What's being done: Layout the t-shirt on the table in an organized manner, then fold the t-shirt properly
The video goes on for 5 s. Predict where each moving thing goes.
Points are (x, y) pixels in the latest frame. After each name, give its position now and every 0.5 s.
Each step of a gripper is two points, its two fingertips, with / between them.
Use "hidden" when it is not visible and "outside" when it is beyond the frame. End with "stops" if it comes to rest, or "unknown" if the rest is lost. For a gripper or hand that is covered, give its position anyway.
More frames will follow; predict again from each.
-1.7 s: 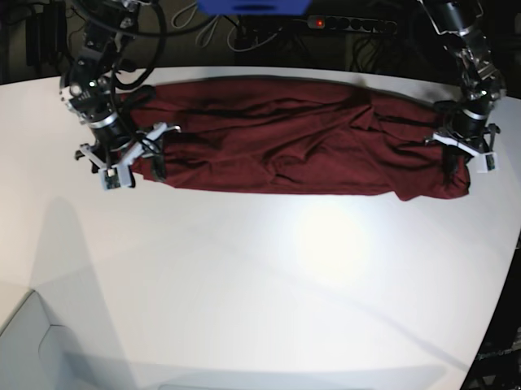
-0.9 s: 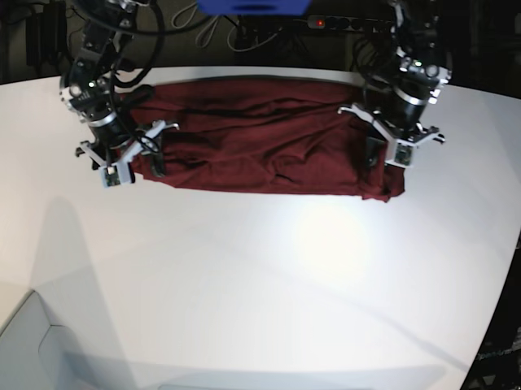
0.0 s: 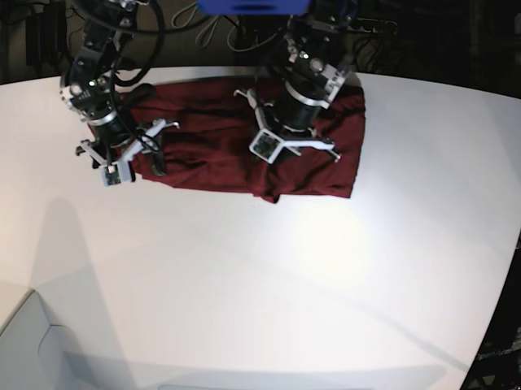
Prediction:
dark red t-shirt: (244, 136) (244, 137) (244, 137) (243, 137) (243, 137) (243, 137) (243, 137) (227, 134) (217, 132) (215, 131) (211, 129)
robot's left gripper: (266, 166)/(260, 161) (256, 157)/(249, 151) (264, 161)/(255, 156) (267, 165)/(258, 161) (271, 170)/(252, 162) (285, 191)/(250, 179) (323, 174)/(311, 171) (225, 131)/(221, 128) (273, 152)/(269, 149) (261, 119)/(257, 115) (188, 131)/(185, 127)
robot's right gripper: (164, 175)/(138, 181) (164, 176)/(138, 182) (163, 179)/(138, 185) (164, 179)/(138, 185) (164, 178)/(138, 184) (164, 177)/(138, 183) (164, 177)/(138, 183) (163, 176)/(137, 182) (164, 165)/(138, 171) stops

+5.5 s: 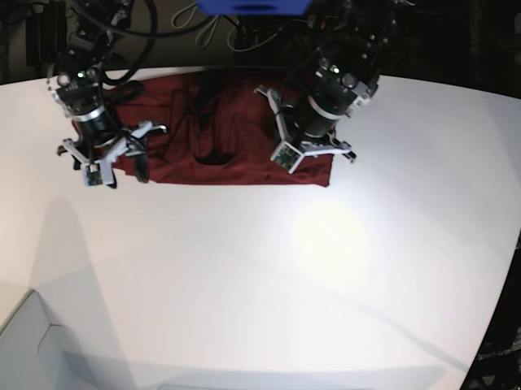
dark red t-shirt: (211, 129) (222, 137) (239, 147) (240, 147) (242, 147) (249, 148) (265, 148) (280, 149) (291, 149) (303, 149) (314, 148)
robot's left gripper: (278, 153)/(274, 150) (297, 166)/(293, 163) (314, 175)/(310, 173) (314, 175)/(310, 172) (314, 187)/(310, 185) (386, 180)/(382, 179) (369, 175)/(365, 174) (361, 174)/(357, 173) (367, 182)/(363, 181) (410, 155)/(406, 154) (395, 159)/(391, 158)
robot's right gripper: (144, 181)/(117, 186) (146, 164)/(117, 170) (129, 149)/(96, 149) (137, 151)/(105, 150) (134, 152)/(126, 152) (130, 170)/(127, 170) (164, 177)/(161, 178) (276, 192)/(273, 194) (335, 169)/(332, 172) (351, 189)/(348, 192) (372, 173)/(370, 176)

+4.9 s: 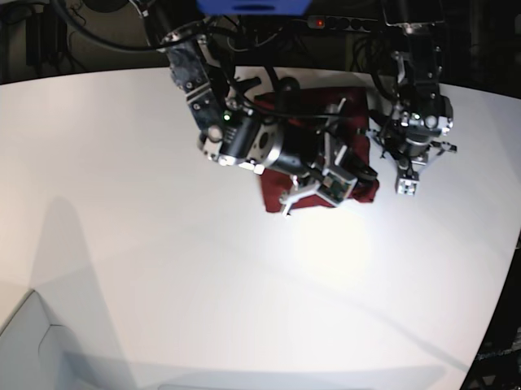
dark red t-shirt: (314, 149) (313, 147) (324, 142) (324, 142) (324, 142) (324, 141) (324, 141) (324, 142) (327, 146) (336, 154) (337, 155)
robot's left gripper: (393, 158)/(389, 158) (428, 166)/(424, 166) (492, 166)/(487, 165) (454, 169)/(447, 169) (404, 183)/(375, 181) (357, 180)/(329, 173) (372, 180)/(344, 174) (360, 177)/(341, 174) (362, 210)/(361, 210) (367, 211)/(365, 211) (383, 205)/(357, 200)
robot's right gripper: (374, 178)/(372, 181) (370, 164)/(368, 167) (393, 108)/(388, 122) (363, 148)/(348, 175) (284, 182)/(263, 202) (284, 181)/(263, 201) (284, 181)/(263, 201) (281, 181)/(260, 201) (280, 183)/(259, 202) (280, 181)/(259, 201) (280, 174)/(259, 194)

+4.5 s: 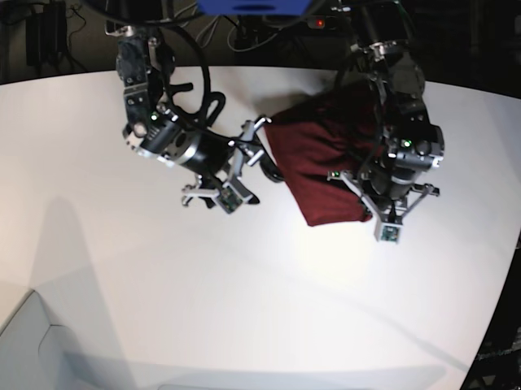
robot's left gripper: (367, 211)/(365, 211) (383, 205)/(357, 200) (418, 124)/(392, 124) (407, 106)/(384, 111) (405, 127)/(383, 132) (384, 126)/(383, 126) (387, 118)/(386, 118) (366, 96)/(365, 96) (360, 81)/(358, 82) (368, 77)/(348, 83) (343, 73)/(321, 77)
robot's right gripper: (280, 181)/(259, 201) (280, 174)/(259, 194) (281, 172)/(260, 192) (270, 171)/(249, 190) (271, 171)/(250, 190) (268, 171)/(247, 191) (268, 170)/(248, 190) (269, 169)/(249, 189) (270, 169)/(249, 189) (269, 165)/(249, 185) (269, 165)/(249, 185)

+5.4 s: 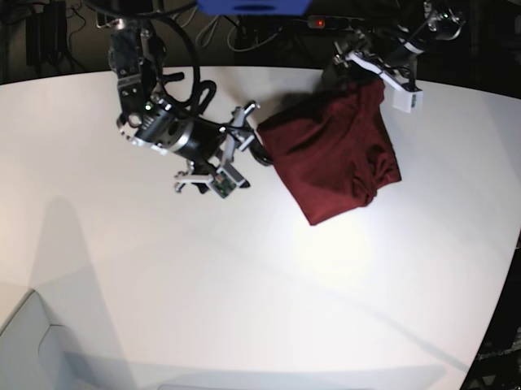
dark red t-shirt: (334, 151) (334, 151) (334, 151) (333, 152) (310, 166) (271, 189) (209, 183) (196, 180) (199, 181) (197, 182) (200, 186)
robot's left gripper: (356, 86)/(329, 89) (414, 112)/(391, 119) (410, 131)/(389, 142) (386, 141)/(368, 154) (352, 159)/(336, 164) (305, 209)/(302, 208) (211, 214)/(210, 209) (198, 195)/(199, 191) (200, 199)/(201, 194) (193, 209)/(199, 191) (176, 263)/(181, 233)
robot's right gripper: (269, 165)/(249, 185) (269, 166)/(249, 186) (269, 166)/(249, 186) (268, 165)/(248, 185) (268, 167)/(247, 187) (182, 201)/(159, 214) (109, 201)/(86, 205) (97, 183)/(73, 186) (98, 182)/(75, 185) stops

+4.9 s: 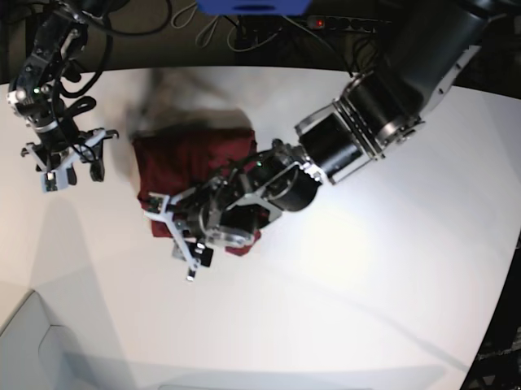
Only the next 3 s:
robot's left gripper: (184, 244)/(191, 216) (204, 305)/(196, 273) (358, 213)/(358, 213) (373, 85)/(373, 85) (389, 30)/(389, 30) (374, 8)/(374, 8) (369, 19)/(368, 19)
robot's right gripper: (102, 181)/(78, 184) (101, 169)/(77, 173) (51, 118)/(50, 117) (80, 40)/(79, 40) (143, 24)/(142, 24) (150, 29)/(150, 28) (127, 10)/(126, 10)

